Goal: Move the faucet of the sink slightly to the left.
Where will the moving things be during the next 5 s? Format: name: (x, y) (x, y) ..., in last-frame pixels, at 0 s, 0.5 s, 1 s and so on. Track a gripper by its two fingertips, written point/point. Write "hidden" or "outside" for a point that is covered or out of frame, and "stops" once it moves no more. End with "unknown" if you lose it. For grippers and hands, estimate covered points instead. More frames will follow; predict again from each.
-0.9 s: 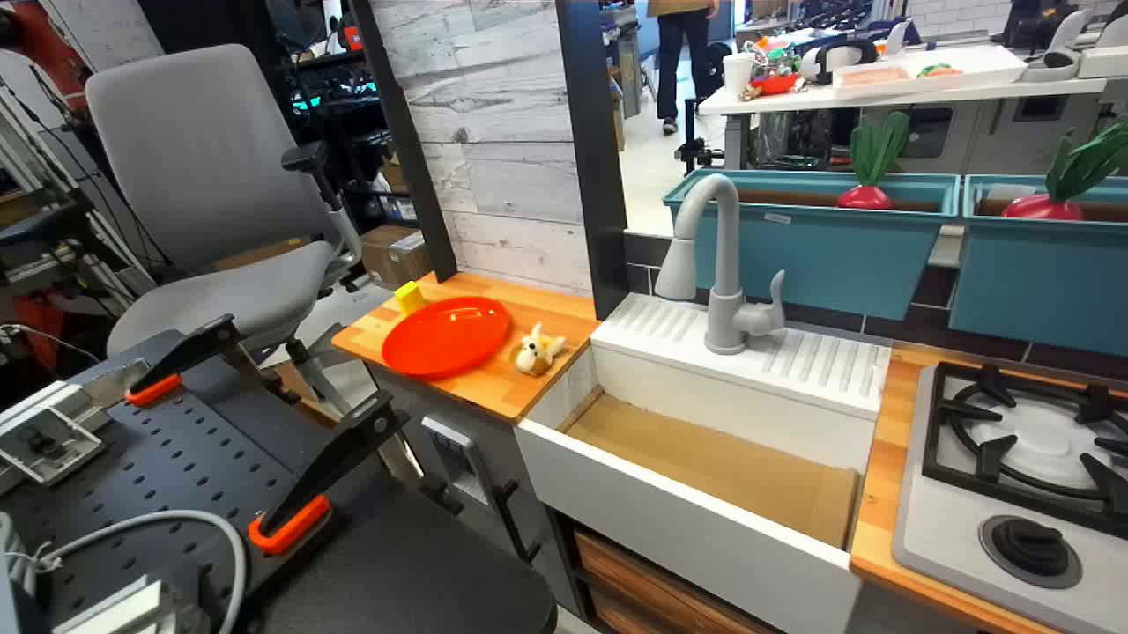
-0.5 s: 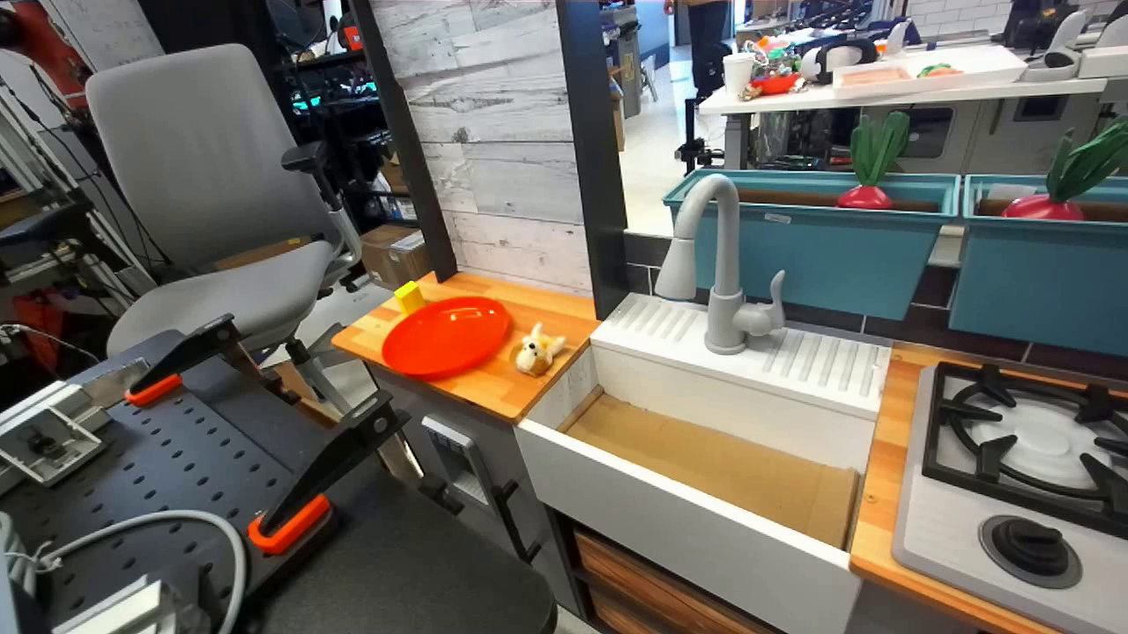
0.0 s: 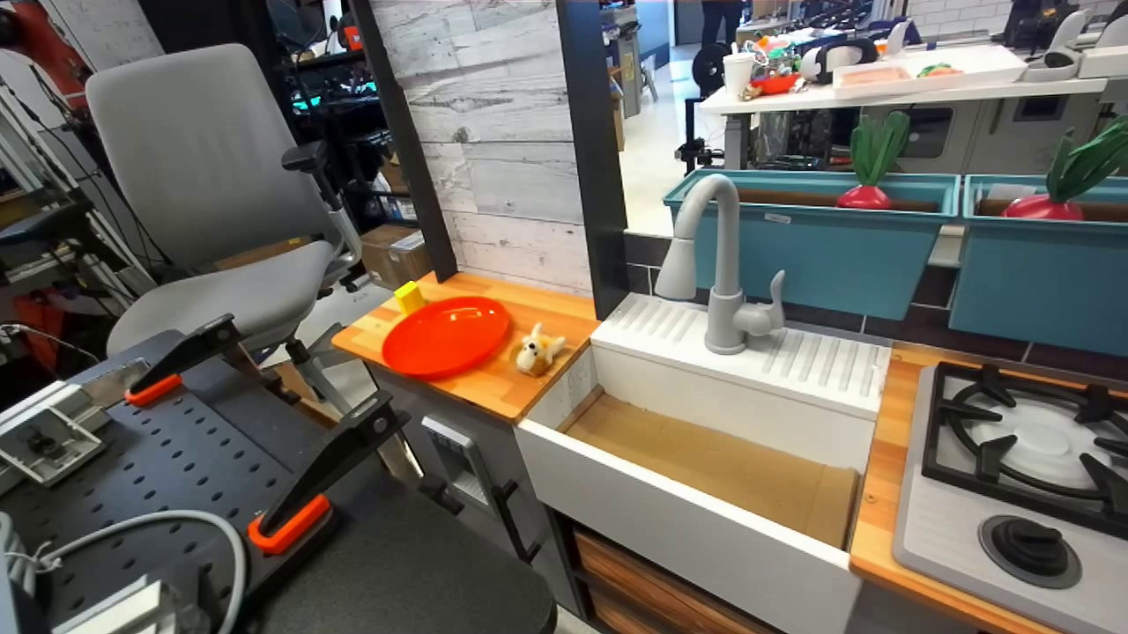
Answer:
gripper: outside (591, 53)/(506, 30) (720, 219)/(634, 180) (737, 252)/(657, 216) (731, 257)/(665, 230) (700, 256)/(676, 246) (683, 255)/(664, 243) (658, 248)/(644, 233) (647, 237)/(638, 220) (638, 219)/(628, 191) (620, 189)/(605, 131)

